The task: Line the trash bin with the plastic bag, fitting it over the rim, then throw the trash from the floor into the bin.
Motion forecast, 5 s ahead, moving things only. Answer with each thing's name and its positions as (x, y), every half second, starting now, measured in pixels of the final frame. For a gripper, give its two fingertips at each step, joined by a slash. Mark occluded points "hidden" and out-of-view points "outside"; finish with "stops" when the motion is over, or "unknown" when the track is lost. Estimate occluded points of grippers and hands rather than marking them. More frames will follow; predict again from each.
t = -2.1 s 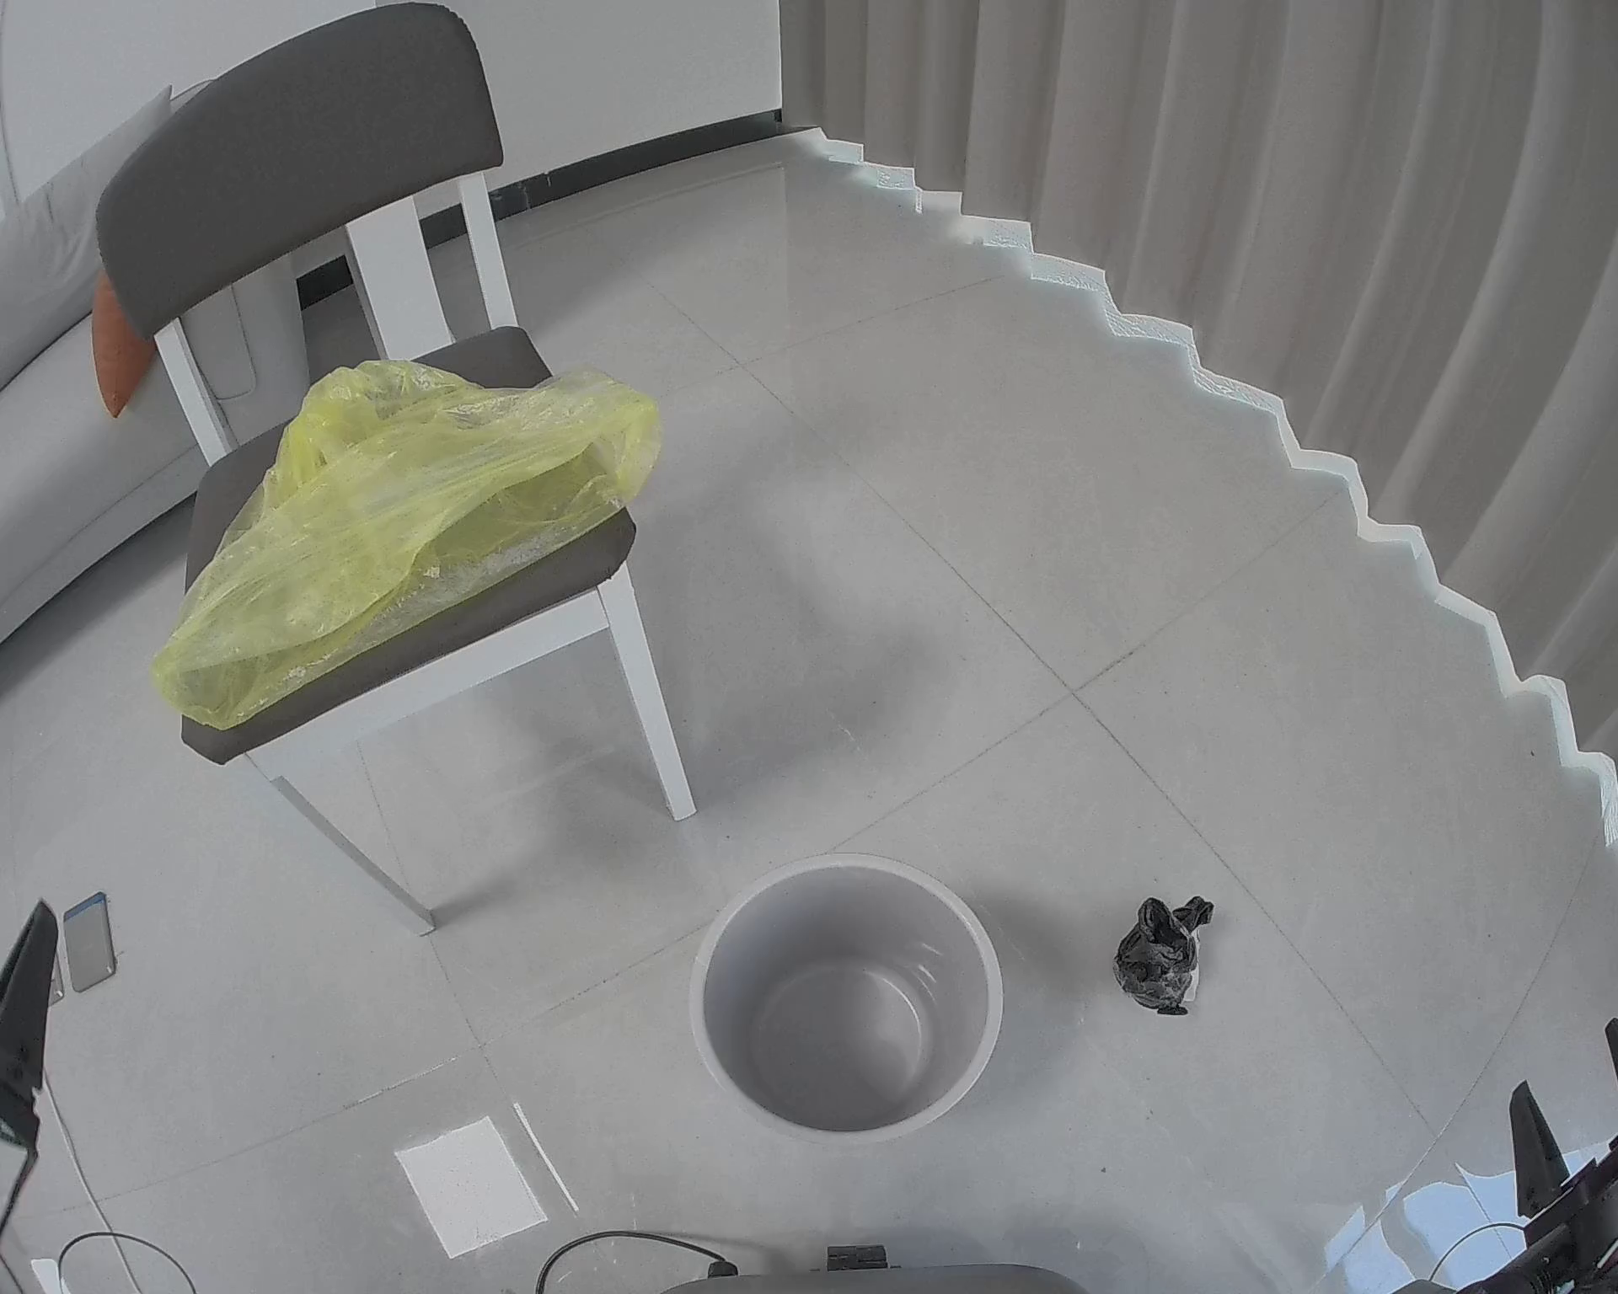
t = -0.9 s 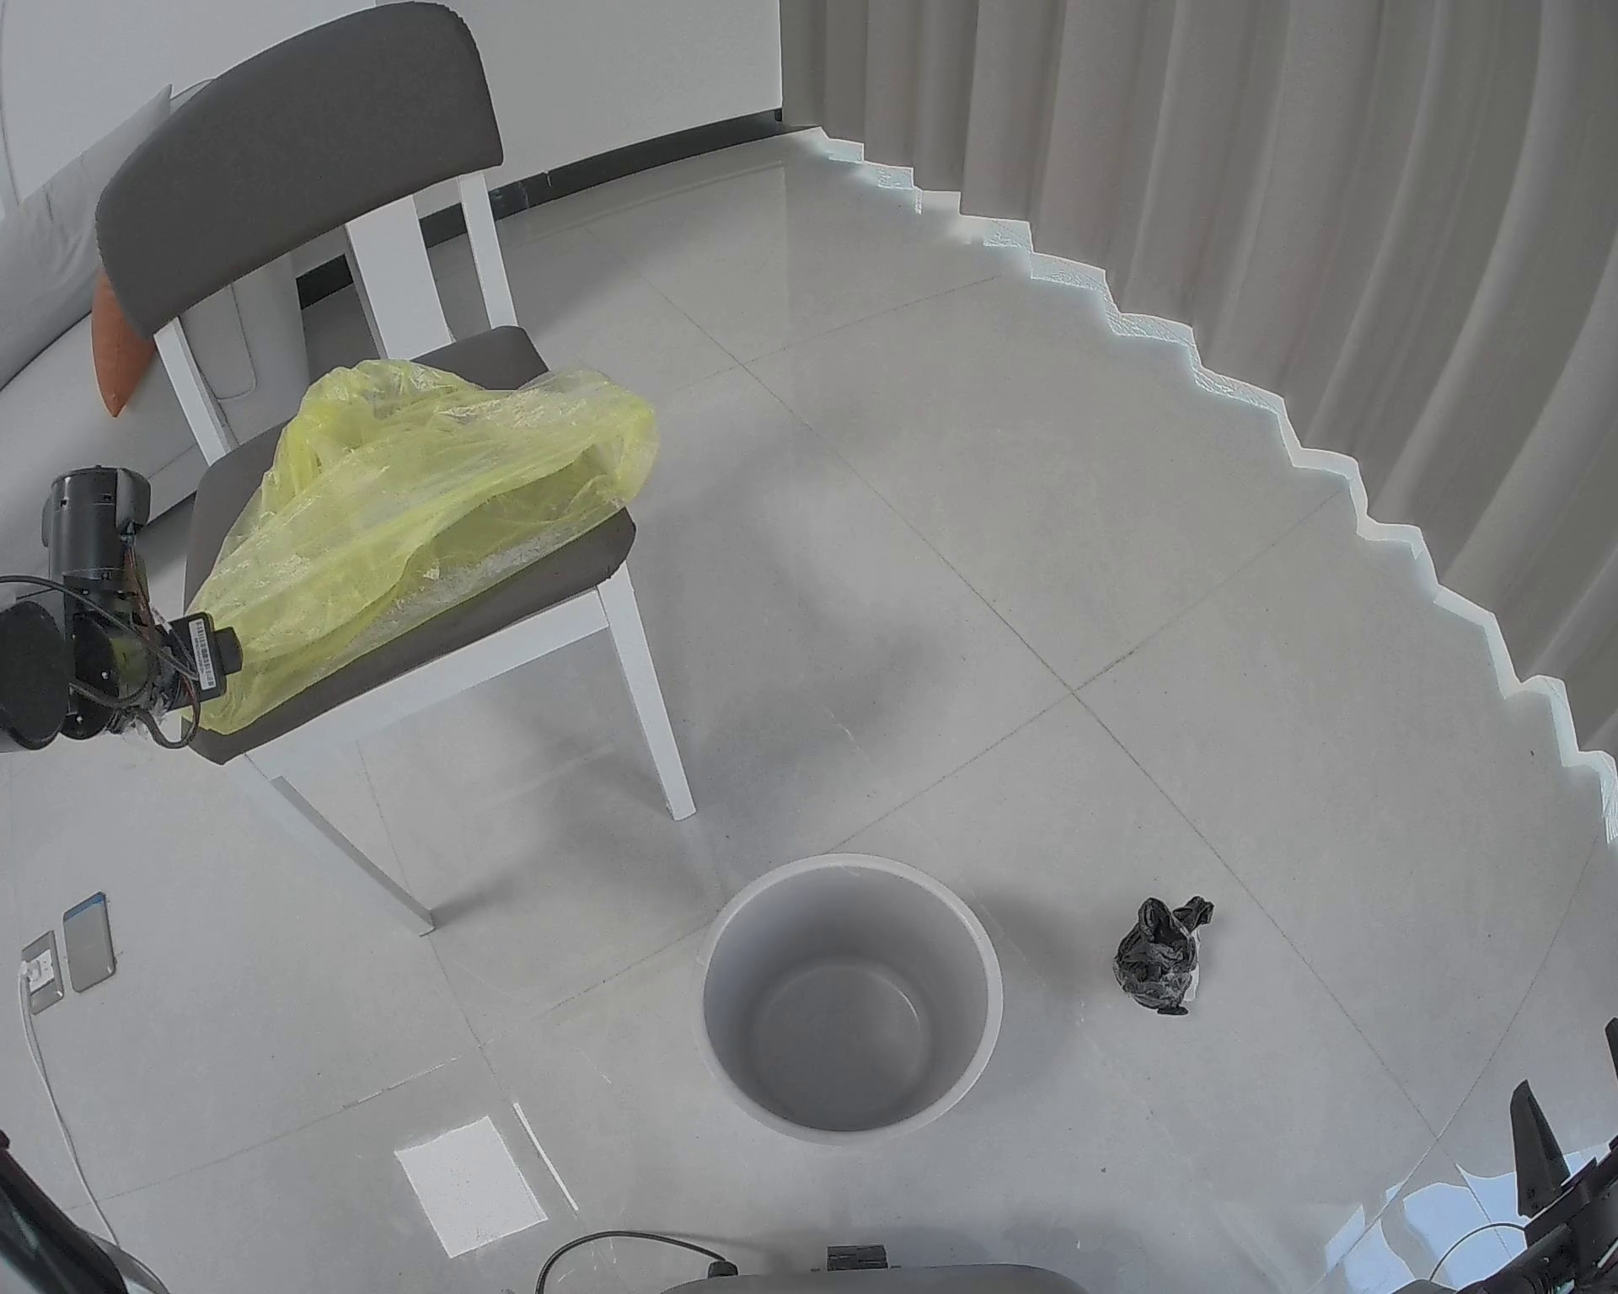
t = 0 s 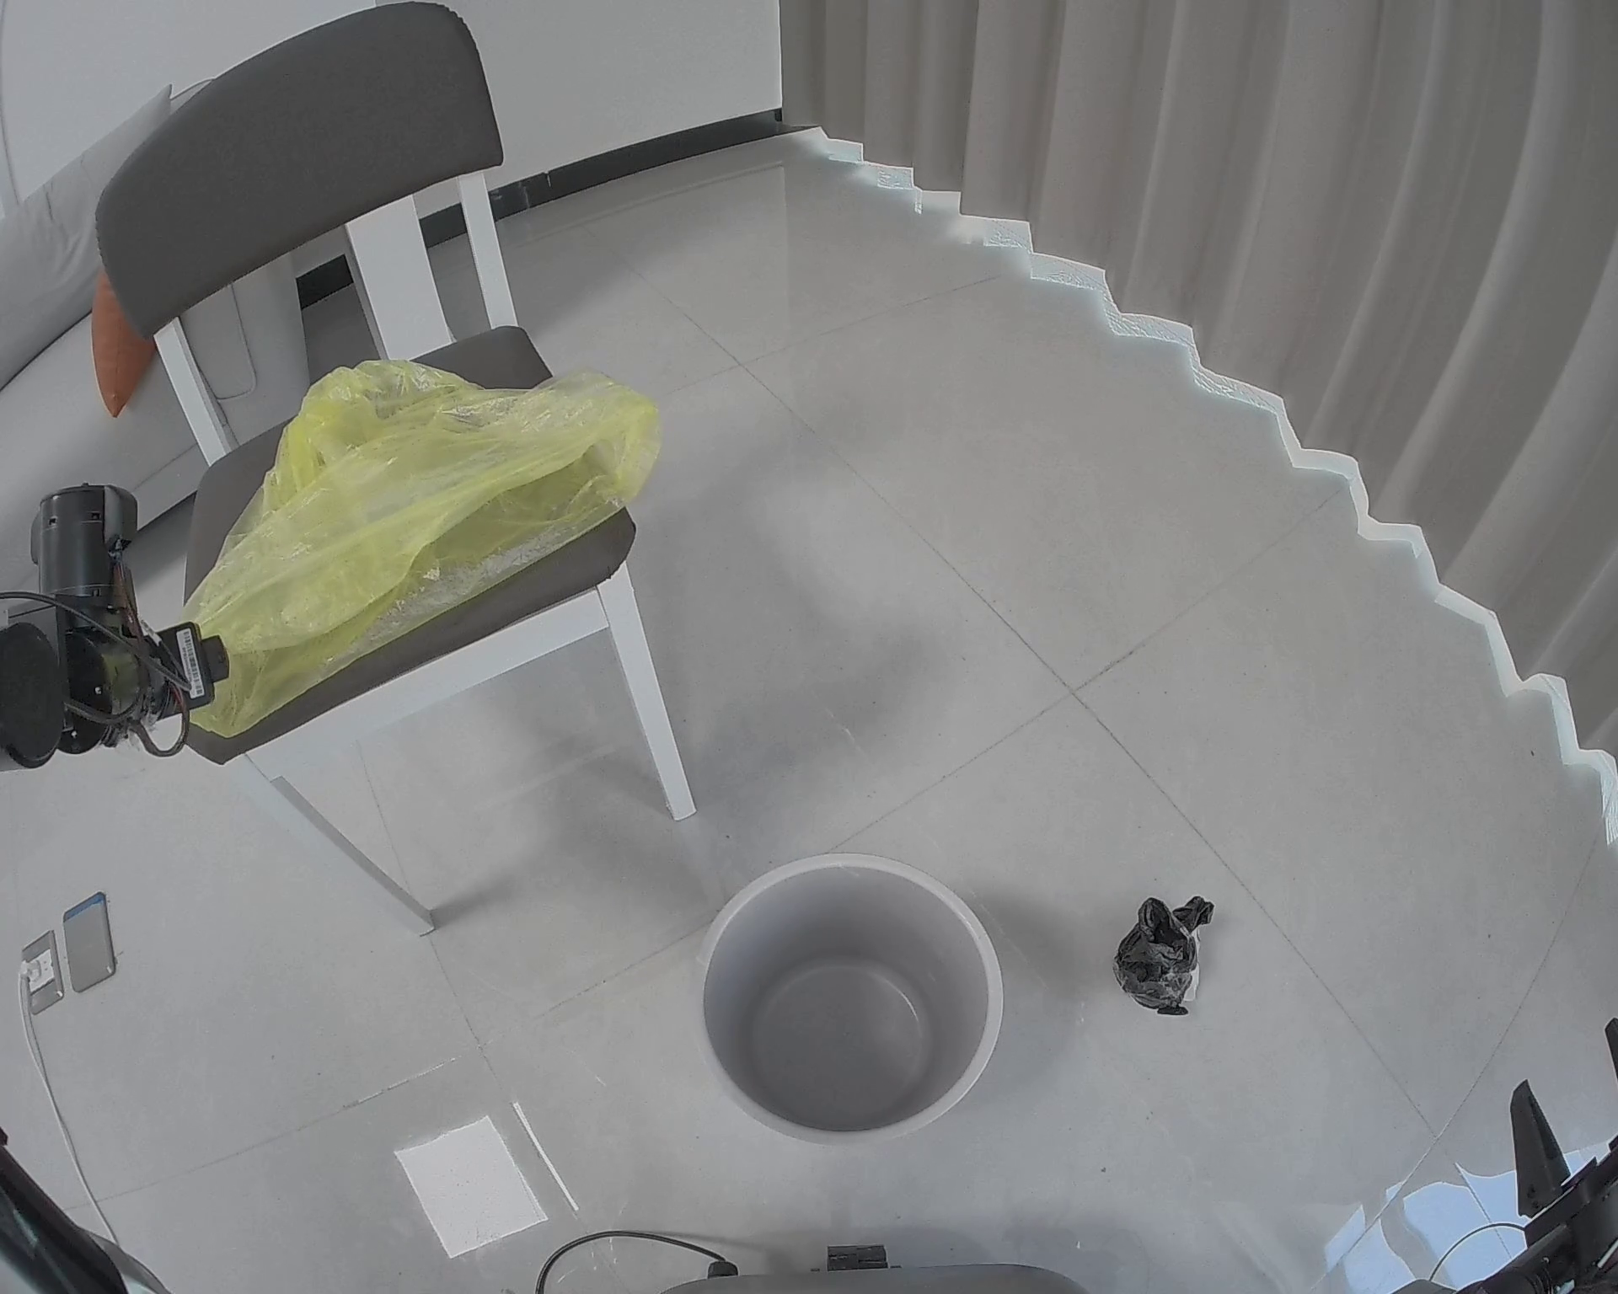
yellow plastic bag: (407, 518) (407, 518) (417, 488) (427, 457) (437, 427) (535, 427) (633, 427) (717, 451) (763, 487) (774, 461) (792, 464)
robot's left gripper: (121, 701)/(222, 669) (134, 704)/(234, 672) (166, 688)/(204, 676) (200, 616)/(205, 613) (263, 409)/(270, 408) (336, 222)/(343, 228) (428, 245)/(433, 261) (518, 248)/(524, 266) (579, 248)/(586, 268) (603, 188)/(610, 206) (610, 197)/(617, 215)
robot's right gripper: (1528, 1081)/(1612, 1025) (1528, 1081)/(1612, 1025) (1528, 1081)/(1612, 1025) (1529, 1080)/(1613, 1023) outside (1506, 680)/(1563, 680) (1377, 573)/(1435, 608) (1295, 552)/(1353, 591) (1233, 542)/(1299, 582) (1203, 693)/(1275, 709) (1191, 700)/(1233, 706)

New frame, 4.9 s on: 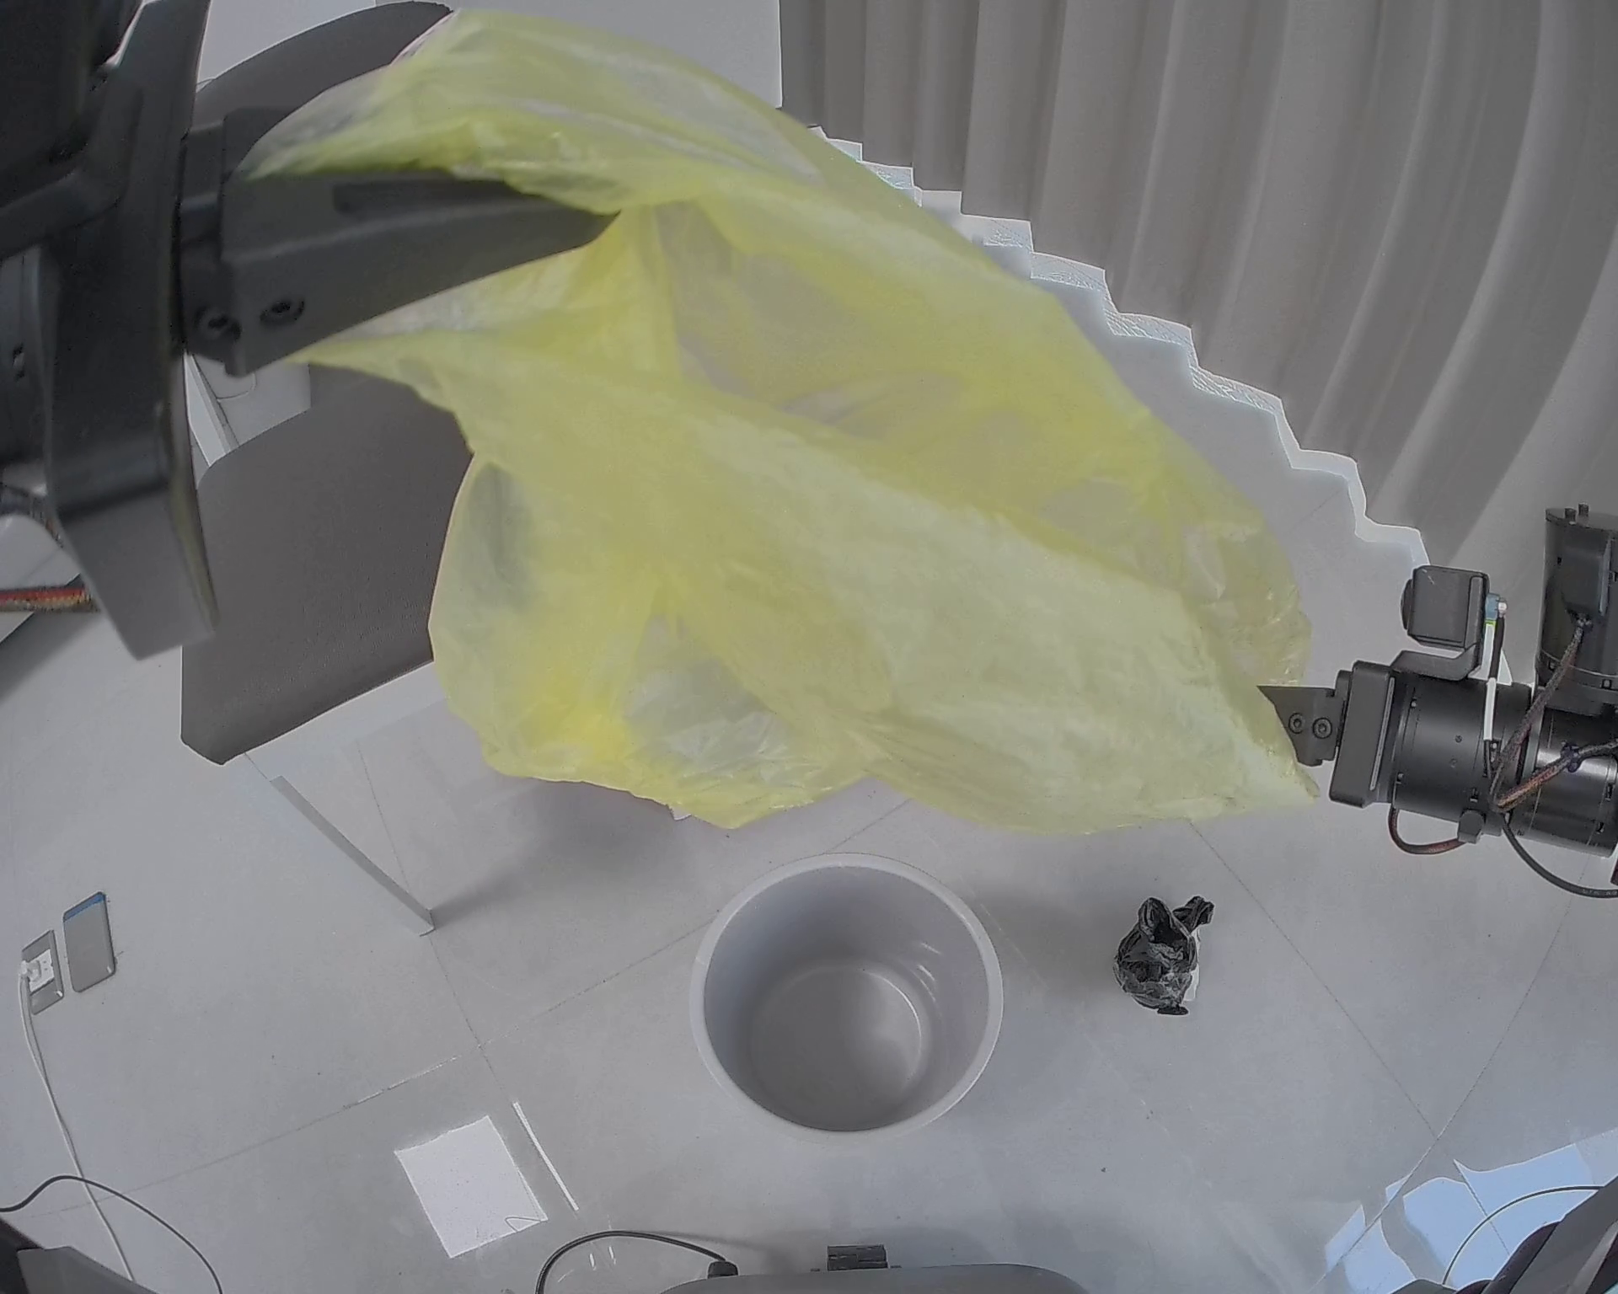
yellow plastic bag: (786, 455) (814, 501) (818, 657) (815, 851) (842, 899) (869, 947) (884, 980) (881, 992) (879, 1004) stops
robot's left gripper: (609, 192)/(616, 210) (602, 237)/(611, 252) (501, 497)/(512, 500) (505, 788)/(514, 789) (650, 883)/(659, 883) (687, 927)/(694, 927) (672, 957)/(678, 957) (672, 1013)/(678, 1014) (682, 1011)/(687, 1013) (685, 1050)/(691, 1052) (675, 1034)/(681, 1035)
robot's right gripper: (1178, 691)/(1244, 700) (1207, 730)/(1210, 730) (1182, 770)/(1186, 770) (1126, 861)/(1131, 861) (1100, 915)/(1104, 915) (1077, 946)/(1081, 946) (1044, 939)/(1048, 938) (1003, 976)/(1008, 976) (1044, 1006)/(1049, 1005) (1014, 1024)/(1098, 1004) (999, 1003)/(1096, 972)

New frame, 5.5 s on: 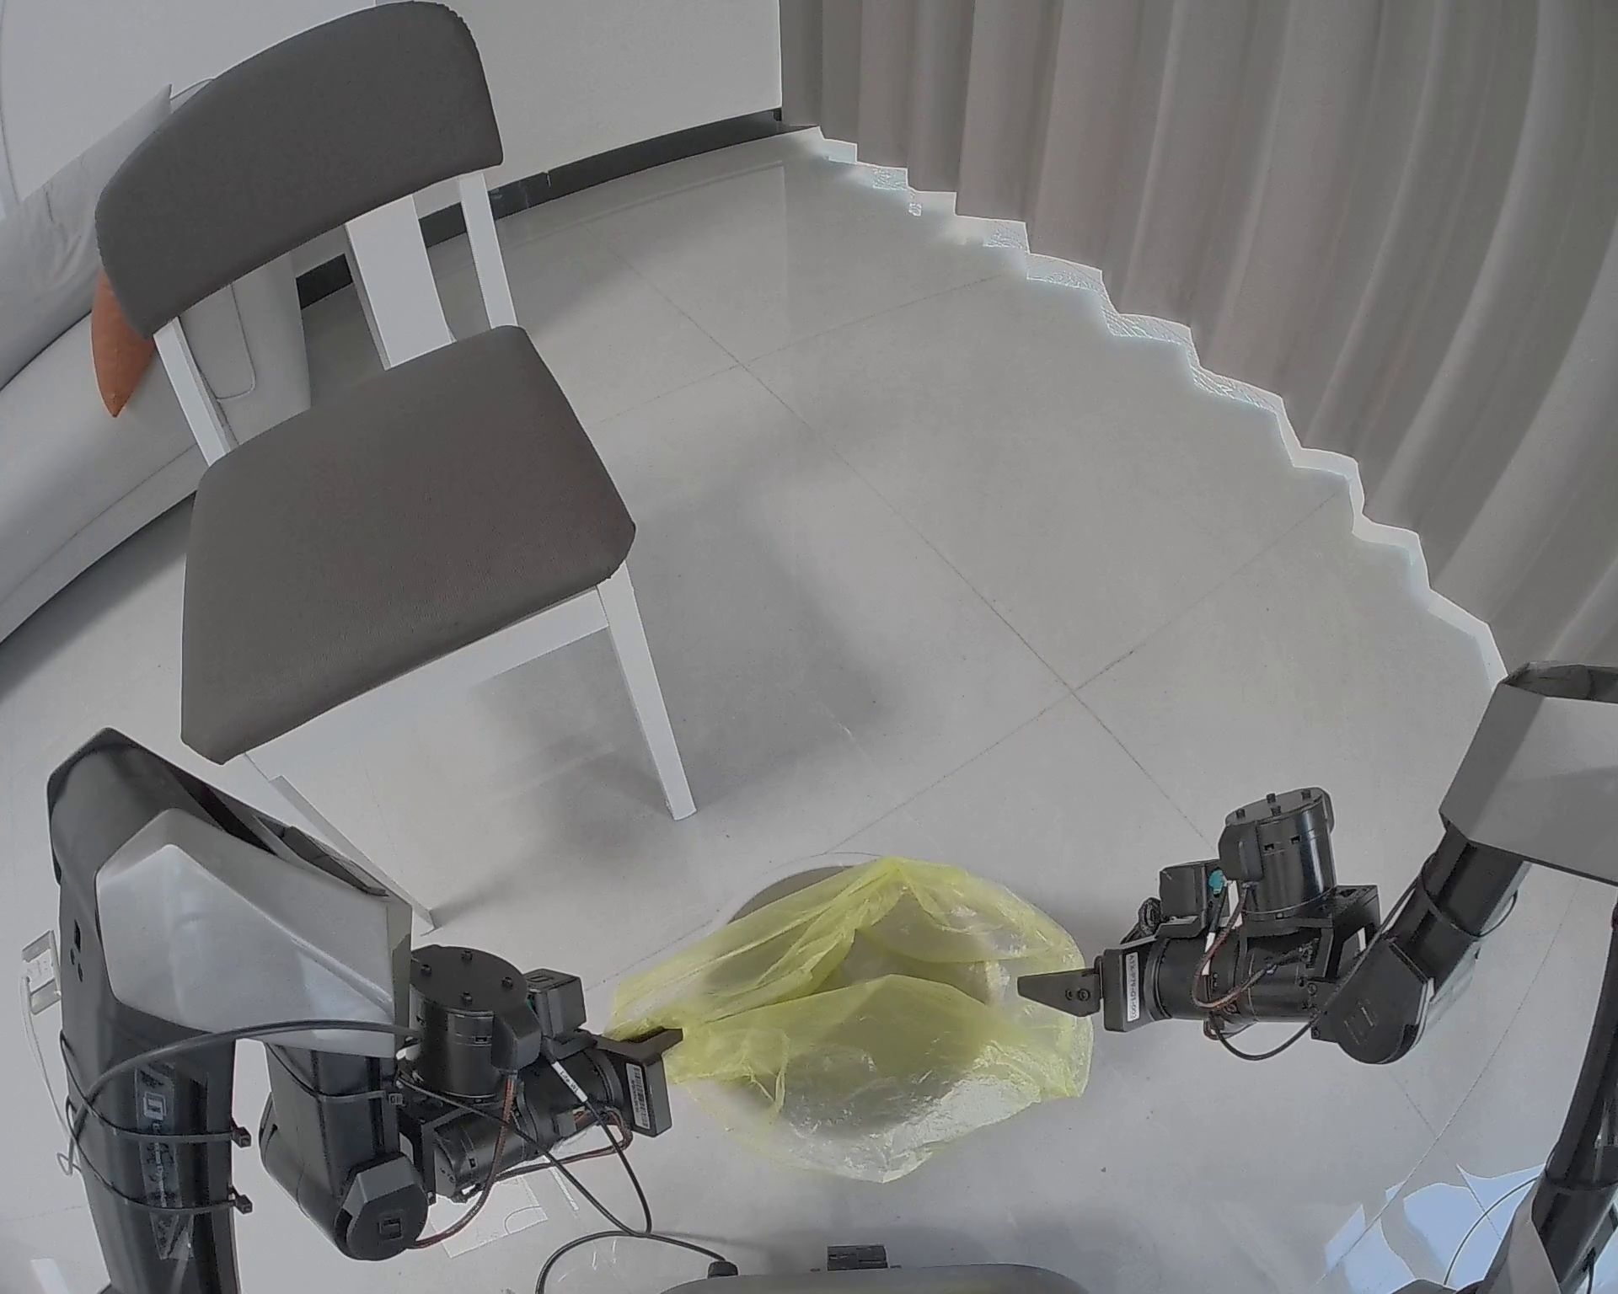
yellow plastic bag: (872, 1013) (882, 1012) (903, 1011) (900, 1010) (875, 1014) (862, 1013) (859, 1011) (854, 1016) (852, 1029) (853, 1041) (854, 1042)
robot's left gripper: (674, 1036)/(680, 1038) (679, 1030)/(685, 1032) (722, 1024)/(728, 1025) (670, 1025)/(675, 1026) (661, 1012)/(667, 1013) (658, 1013)/(675, 1016) (599, 1016)/(710, 1037) (579, 996)/(693, 1014) (582, 990)/(696, 1008) (589, 989)/(703, 1007) (590, 978)/(704, 996)
robot's right gripper: (1024, 979)/(1117, 957) (1044, 999)/(1055, 996) (1119, 996)/(1123, 995) (1063, 998)/(1068, 996) (1037, 1036)/(1070, 1023) (977, 1010)/(1073, 961) (861, 1066)/(958, 1002) (852, 1066)/(933, 1008) (875, 1138)/(879, 1134) (866, 1196)/(876, 1186) (854, 1232)/(940, 1136)

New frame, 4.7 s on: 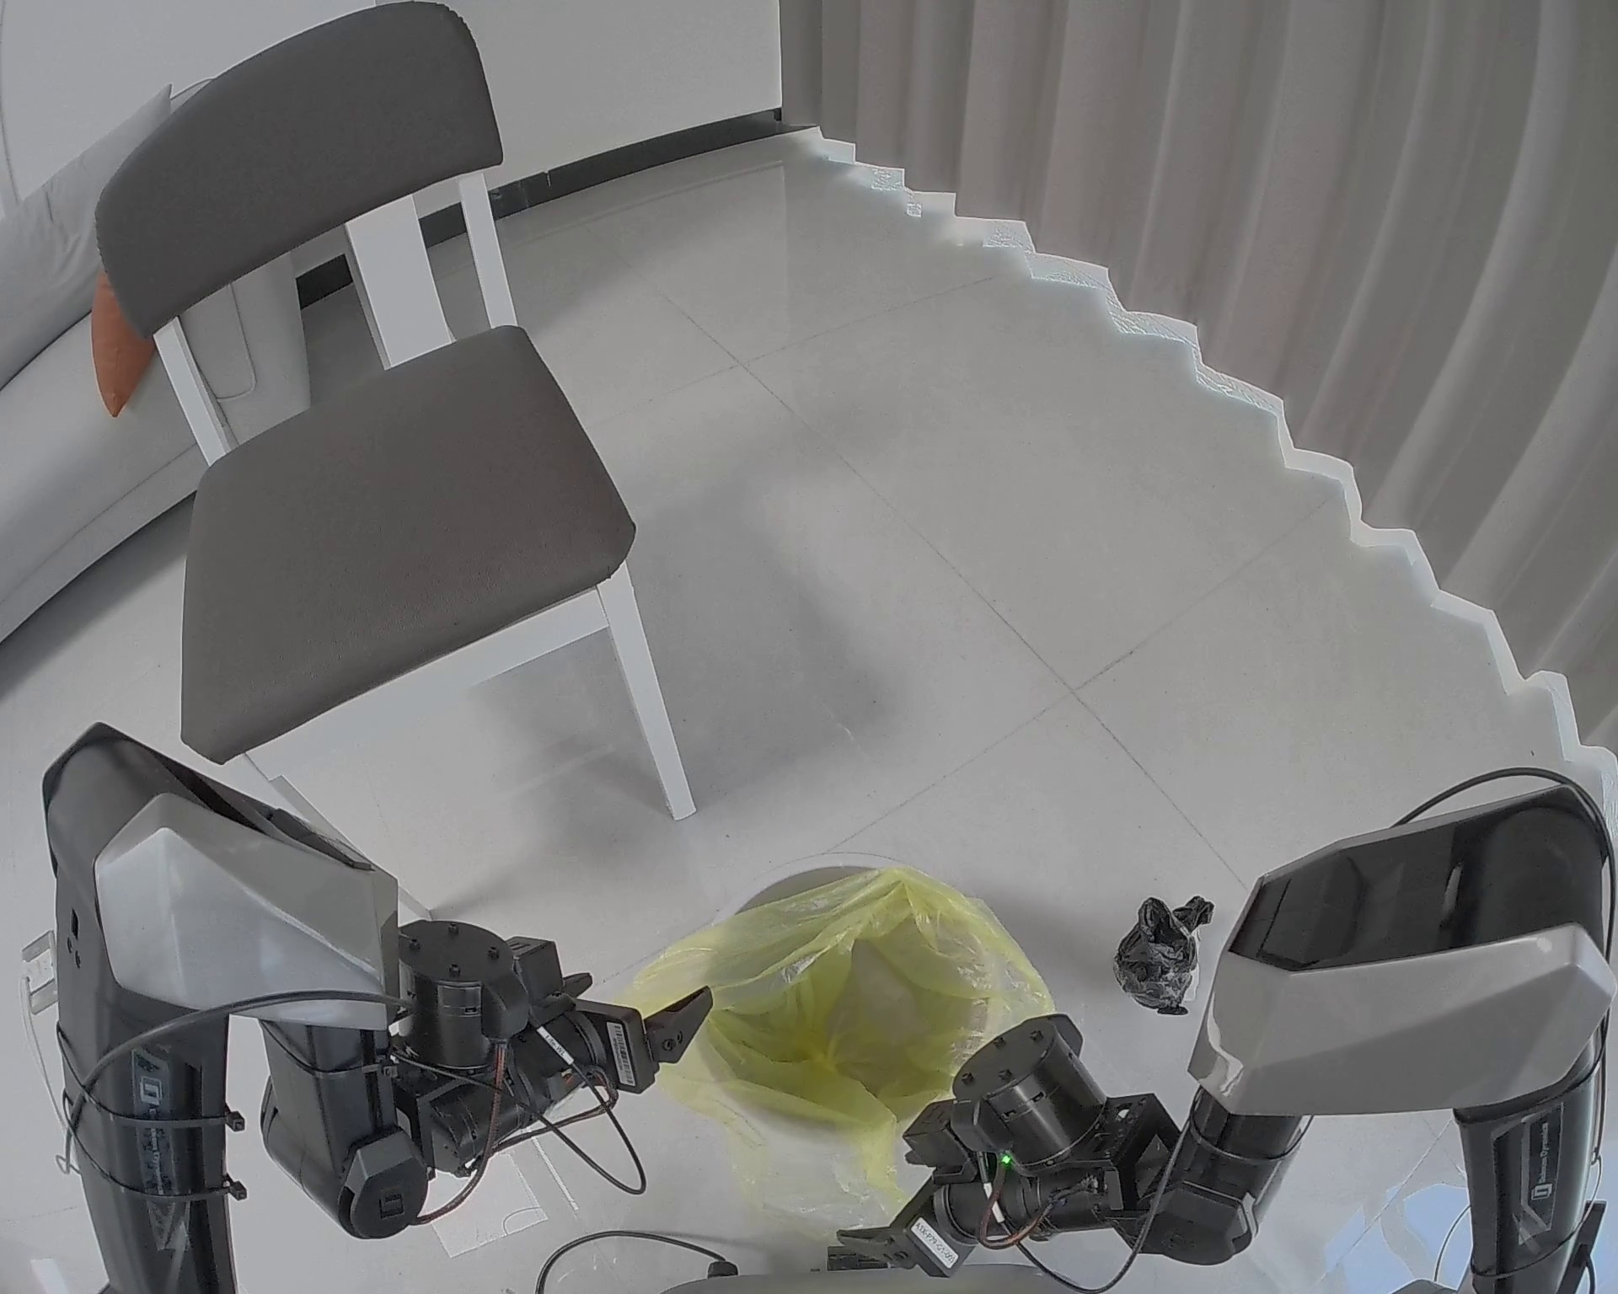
yellow plastic bag: (854, 1044) (854, 1040) (854, 1039) (853, 1038) (852, 1036) (844, 1018) (834, 994) (827, 972) (827, 955) (840, 977) (843, 992)
robot's left gripper: (593, 985)/(707, 1003) (586, 976)/(700, 993) (563, 951)/(682, 971) (529, 946)/(652, 967) (520, 938)/(643, 957) (484, 931)/(608, 941) (487, 940)/(610, 946) (486, 946)/(609, 950) (491, 951)/(615, 956) (493, 959)/(617, 964) (515, 969)/(640, 977)
robot's right gripper: (844, 1231)/(910, 1161) (867, 1182)/(955, 1077) (918, 1022)/(999, 903) (924, 937)/(990, 821) (917, 898)/(958, 828) (916, 820)/(919, 816) (920, 753)/(923, 748) (870, 745)/(873, 740) (881, 724)/(884, 720) (929, 771)/(933, 767) (939, 807)/(942, 803)

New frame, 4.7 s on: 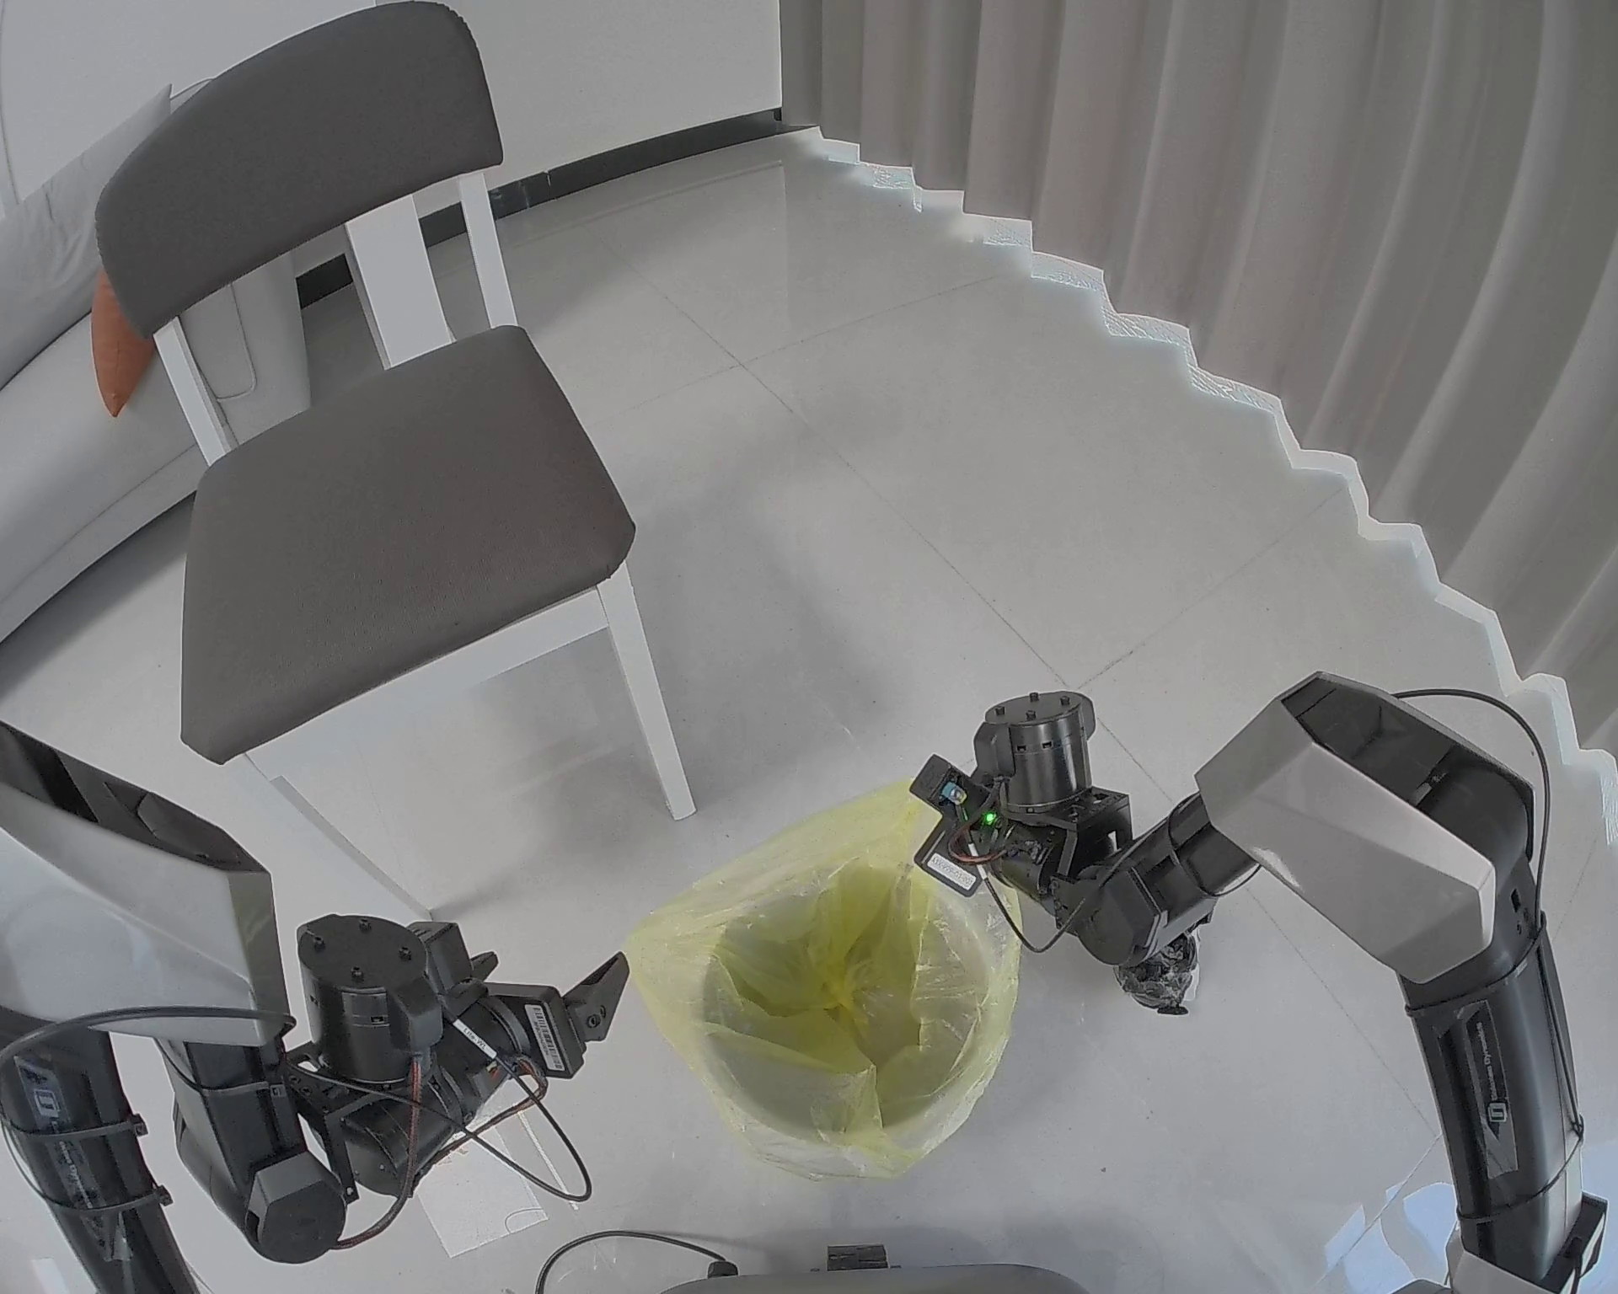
robot's left gripper: (499, 964)/(623, 970) (528, 957)/(654, 966) (562, 926)/(689, 938) (574, 921)/(697, 934) (569, 918)/(679, 934) (577, 931)/(679, 942) (572, 933)/(673, 943) (523, 901)/(626, 909) (643, 913)/(757, 952) (681, 910)/(790, 956) (675, 851)/(783, 886)
robot's right gripper: (936, 790)/(939, 786) (943, 810)/(946, 806) (953, 815)/(957, 812) (920, 841)/(1019, 785) (996, 873)/(1091, 825) (999, 913)/(1089, 866) (999, 954)/(1086, 906) (1048, 874)/(1140, 827) (1053, 866)/(1148, 815) (1050, 868)/(1146, 817) (1053, 880)/(1148, 828)

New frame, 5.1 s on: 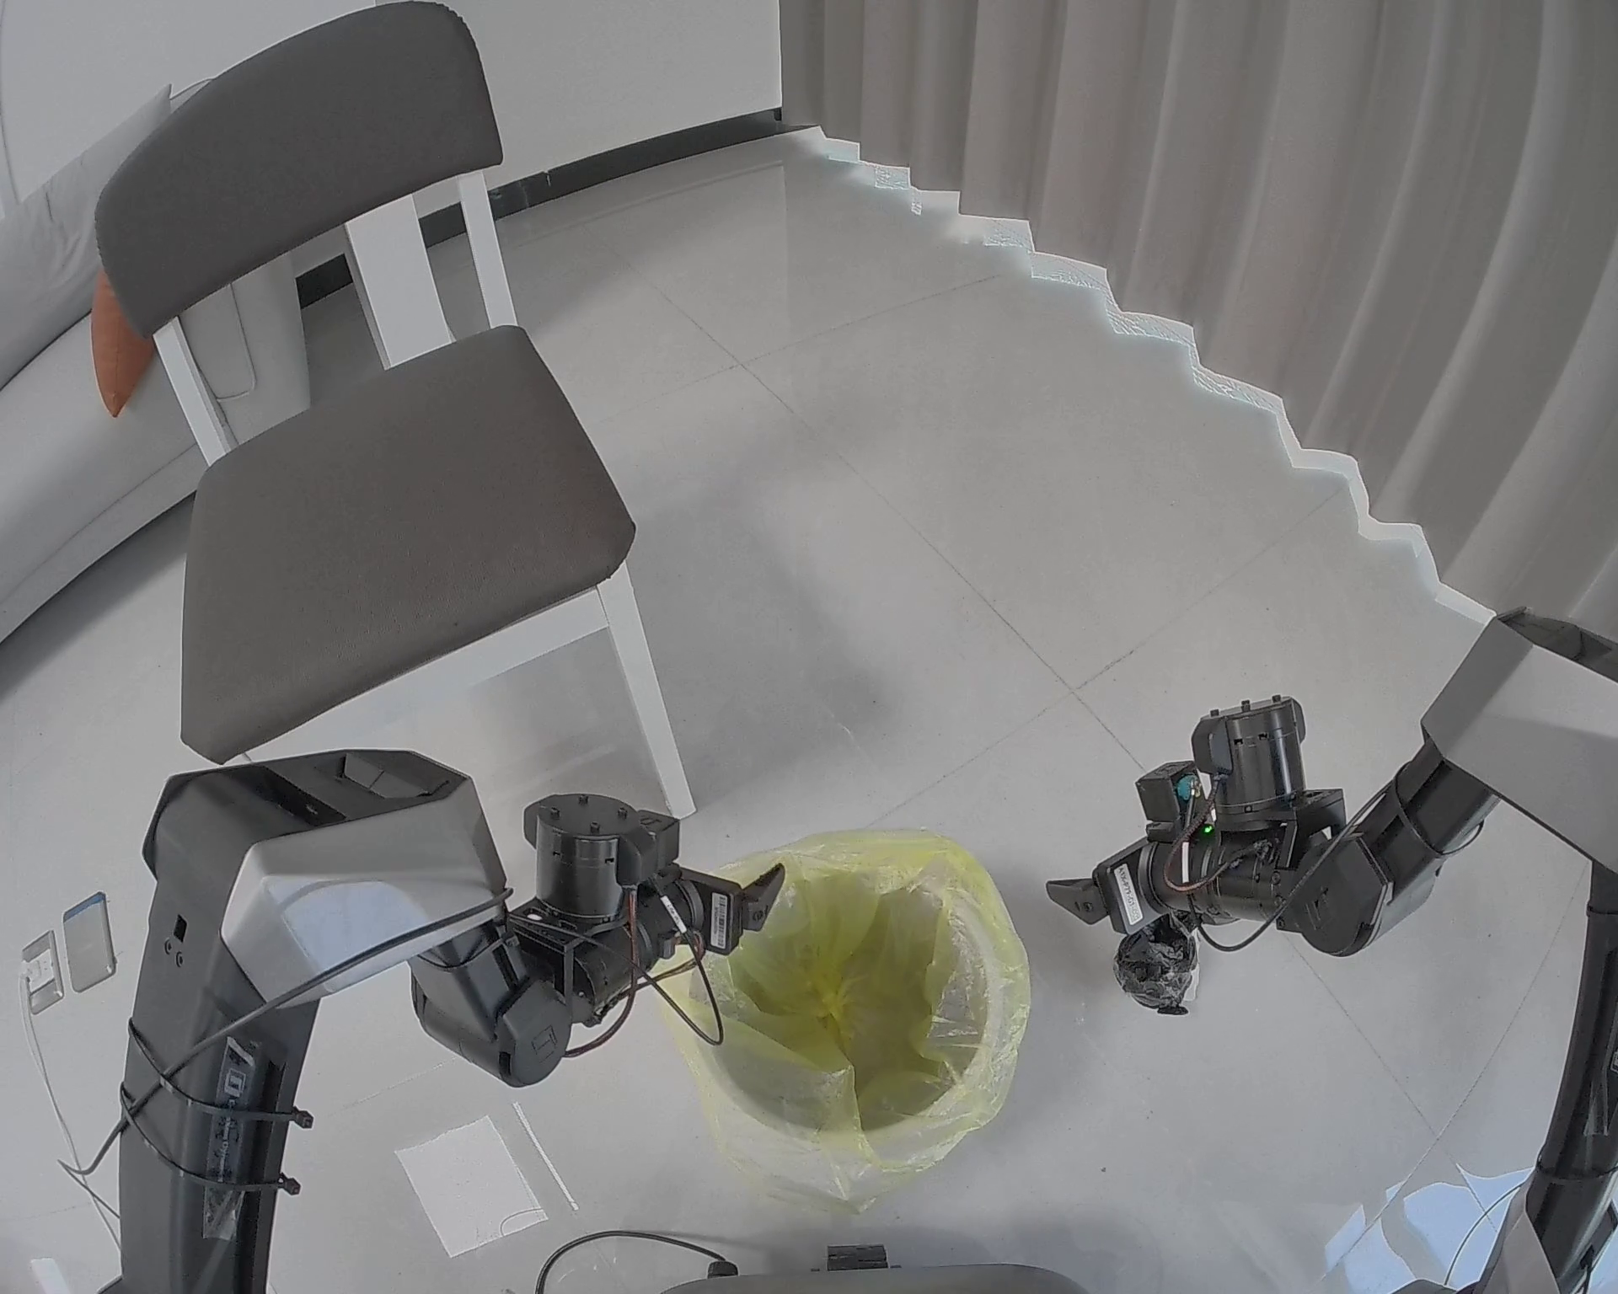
robot's left gripper: (668, 845)/(776, 876) (629, 805)/(734, 815) (663, 850)/(767, 863) (644, 858)/(745, 864) (577, 813)/(679, 809) (471, 780)/(574, 770) (410, 733)/(514, 716) (416, 758)/(520, 743) (417, 762)/(521, 747) (436, 784)/(538, 769) (454, 783)/(558, 770)
robot's right gripper: (1053, 883)/(1148, 831) (1054, 887)/(1149, 835) (1056, 894)/(1151, 842) (1055, 893)/(1150, 840) (957, 914)/(1057, 844) (825, 992)/(916, 893) (857, 981)/(928, 878) (821, 1045)/(878, 939) (746, 1125)/(798, 1013) (740, 1152)/(796, 1036) (972, 959)/(1054, 867)

